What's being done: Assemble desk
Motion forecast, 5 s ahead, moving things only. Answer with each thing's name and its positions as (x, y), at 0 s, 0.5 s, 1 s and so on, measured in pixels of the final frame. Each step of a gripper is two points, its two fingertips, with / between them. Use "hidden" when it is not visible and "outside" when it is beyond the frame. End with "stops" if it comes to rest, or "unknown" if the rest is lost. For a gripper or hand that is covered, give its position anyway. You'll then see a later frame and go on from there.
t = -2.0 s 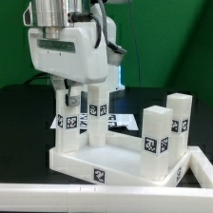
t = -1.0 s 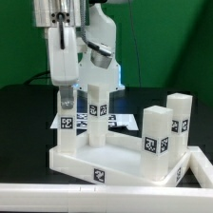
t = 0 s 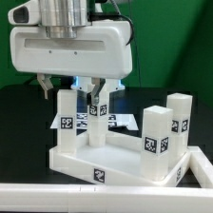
gripper: (55, 99)/(89, 103) (49, 101)/(88, 101) (51, 101)/(79, 100) (57, 101)/(74, 101) (59, 101)/(74, 102) (67, 101)/(74, 104) (71, 101)/(71, 105) (66, 97)/(79, 106) (59, 98)/(85, 105) (51, 103)/(88, 108) (44, 104)/(84, 106)

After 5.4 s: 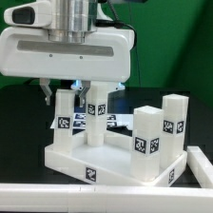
white desk top with attached legs: (115, 157) (117, 158) (119, 158) (121, 158) stops
gripper: (56, 104)/(74, 105) (56, 104)/(74, 106) (56, 104)/(69, 107) (61, 104)/(65, 108) (65, 104)/(62, 108) (64, 103)/(64, 112) (56, 103)/(77, 111) (53, 105)/(87, 110) (50, 107)/(88, 108) (59, 107)/(76, 107) (59, 107)/(75, 108)

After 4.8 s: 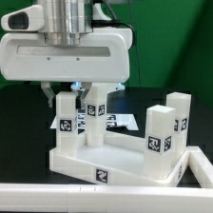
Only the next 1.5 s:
gripper: (59, 107)/(76, 107) (60, 106)/(73, 108) (62, 105)/(73, 108) (57, 104)/(80, 111)

